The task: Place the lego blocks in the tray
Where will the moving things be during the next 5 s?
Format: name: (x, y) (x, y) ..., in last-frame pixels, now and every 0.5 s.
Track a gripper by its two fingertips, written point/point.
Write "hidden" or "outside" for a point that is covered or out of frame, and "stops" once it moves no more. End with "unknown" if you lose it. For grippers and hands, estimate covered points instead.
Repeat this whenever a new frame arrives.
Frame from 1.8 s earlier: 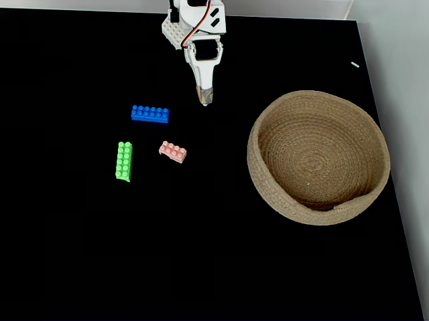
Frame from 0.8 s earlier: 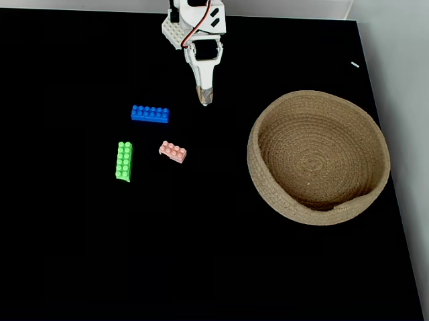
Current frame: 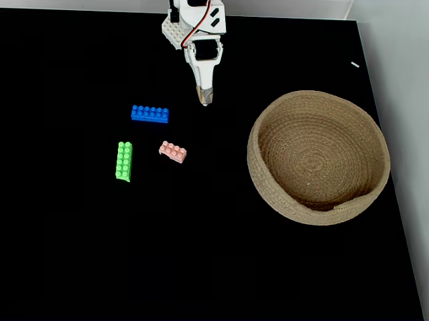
blue lego block: (150, 114) (150, 114) (150, 114) (150, 114) (150, 114) (150, 114) (149, 114) (168, 104) (208, 114) (248, 124) (281, 132)
white robot gripper: (206, 103)/(204, 105) (203, 109)/(201, 109) (181, 103)/(186, 94) (159, 105)/(171, 89) (144, 120)/(158, 99) (135, 126)/(151, 104) (141, 120)/(149, 106) (159, 110)/(167, 96) (208, 120)/(212, 105) (258, 130)/(257, 115) (288, 139)/(286, 124)

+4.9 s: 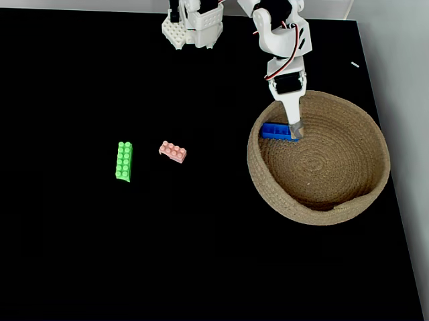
pink lego block: (173, 152) (173, 152) (173, 152) (173, 152) (174, 151) (175, 151) (199, 139) (275, 121) (284, 122) (273, 128) (271, 129)
white robot gripper: (298, 138)/(294, 123) (249, 145)/(254, 127) (201, 152)/(214, 130) (153, 159)/(174, 134) (157, 158)/(174, 137) (162, 157)/(174, 141) (187, 146)/(197, 131) (265, 129)/(269, 115) (252, 133)/(260, 114) (214, 143)/(229, 116) (144, 147)/(167, 118)

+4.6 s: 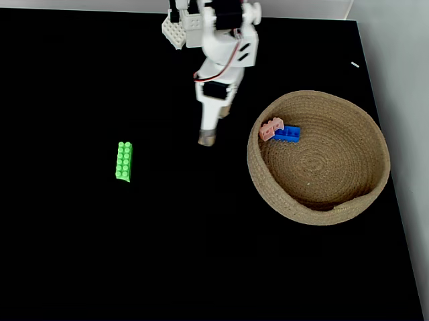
green lego block: (124, 161) (124, 161) (124, 161) (124, 161) (124, 161) (125, 162) (125, 165) (113, 162) (109, 155) (192, 124) (269, 116)
white robot gripper: (206, 144)/(223, 116) (128, 148)/(153, 118) (129, 142)/(115, 114) (127, 151)/(99, 123) (141, 165)/(110, 140) (142, 175)/(113, 147) (133, 175)/(105, 148) (124, 169)/(109, 153) (121, 161)/(110, 147) (204, 130)/(194, 116) (283, 121)/(270, 108)

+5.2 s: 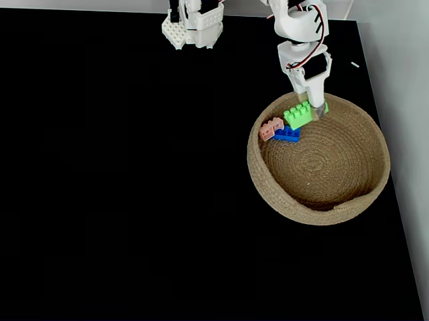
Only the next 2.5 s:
green lego block: (306, 113) (318, 138) (324, 140) stops
white robot gripper: (320, 117)/(305, 105) (326, 127)/(310, 118) (279, 113)/(270, 109) (229, 98)/(227, 100) (217, 100)/(215, 101) (208, 101)/(206, 102)

